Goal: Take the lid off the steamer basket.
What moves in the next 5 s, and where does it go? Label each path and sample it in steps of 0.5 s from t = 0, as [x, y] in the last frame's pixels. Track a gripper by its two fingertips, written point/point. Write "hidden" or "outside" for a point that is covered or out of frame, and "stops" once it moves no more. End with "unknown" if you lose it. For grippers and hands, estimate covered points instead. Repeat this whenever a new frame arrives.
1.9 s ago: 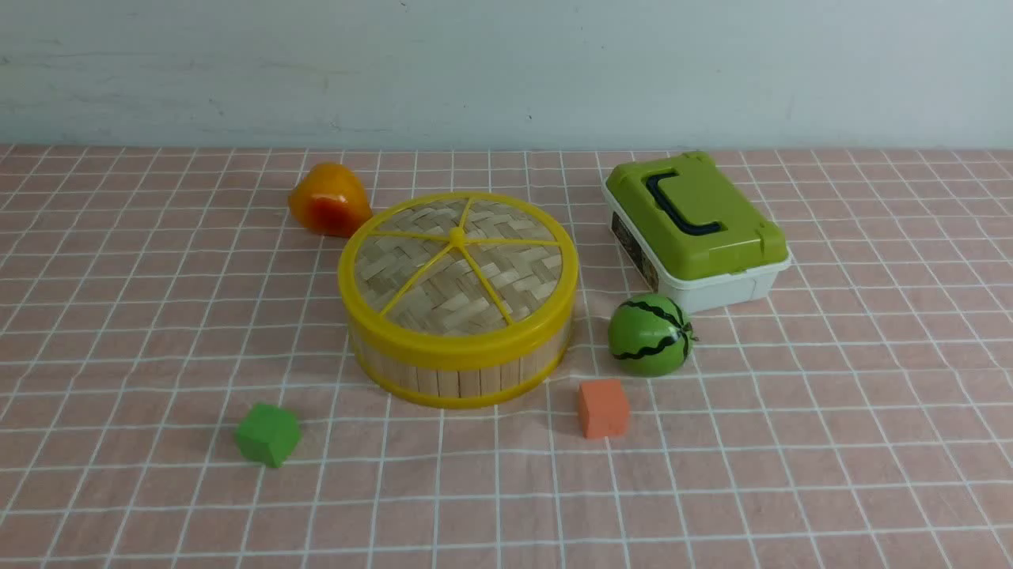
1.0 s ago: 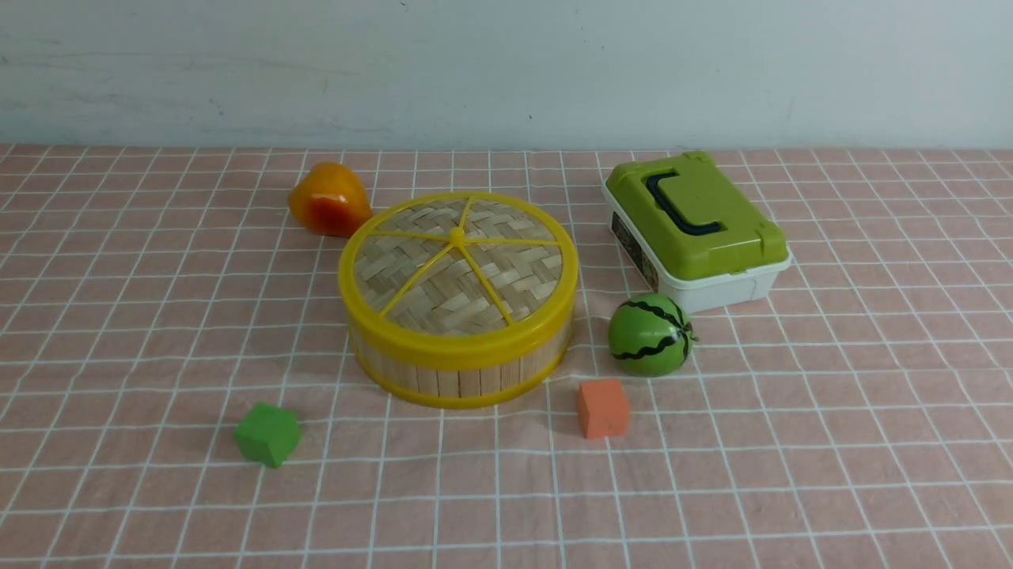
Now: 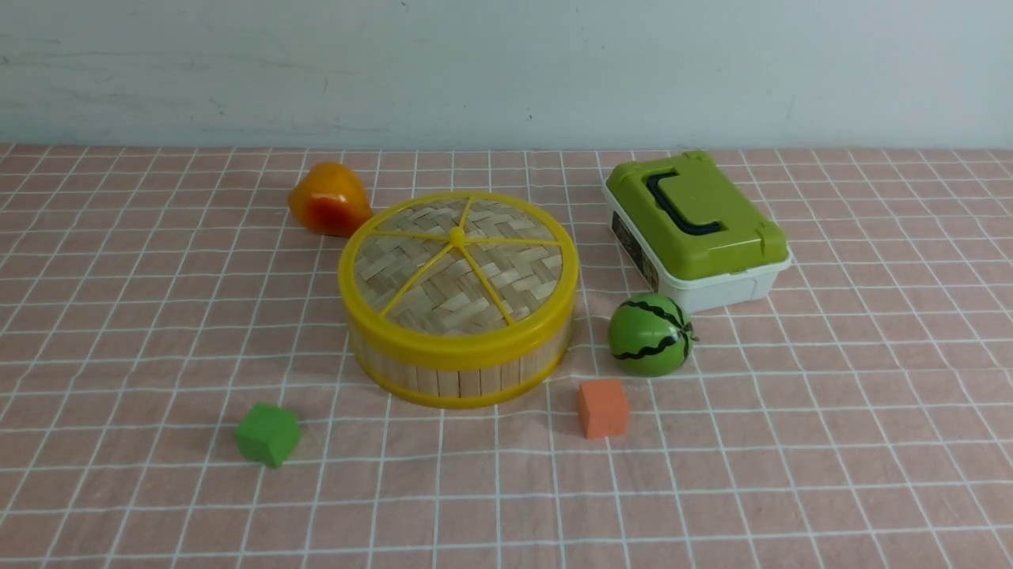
robot's left gripper: outside outside outside outside outside [211, 399]/[218, 396] [398, 243]/[411, 245] [437, 211]/[480, 227] [457, 232]/[492, 246] [462, 237]/[474, 242] [461, 218]/[473, 221]

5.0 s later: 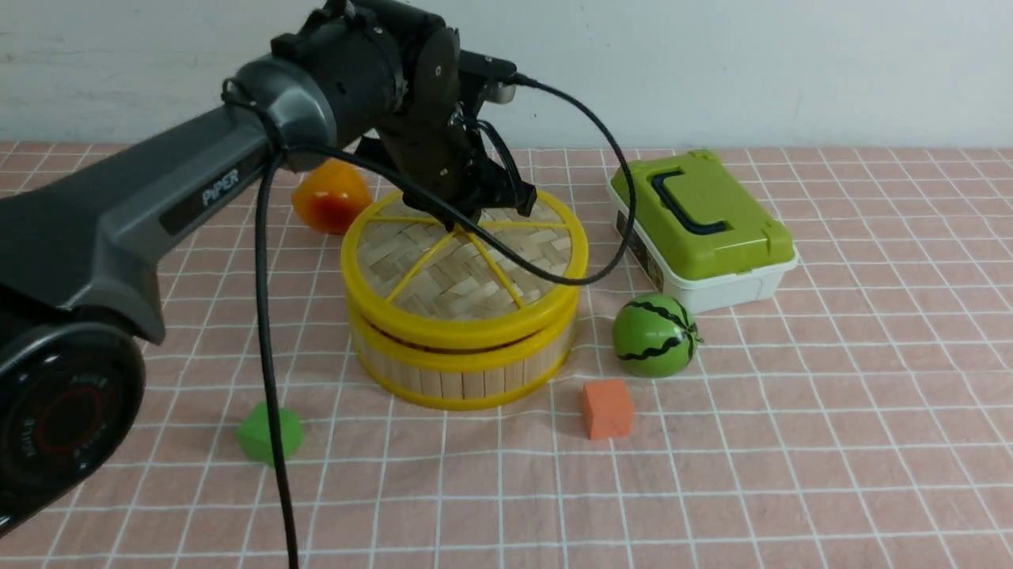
yellow-rimmed woven bamboo steamer lid: [464, 264] [275, 135] [250, 235] [230, 315] stops
robot's left gripper: [461, 218]/[473, 221] [218, 95]/[235, 98] [196, 249]/[210, 249] [208, 268]/[243, 264] outside [2, 345]/[2, 345] outside outside outside stops

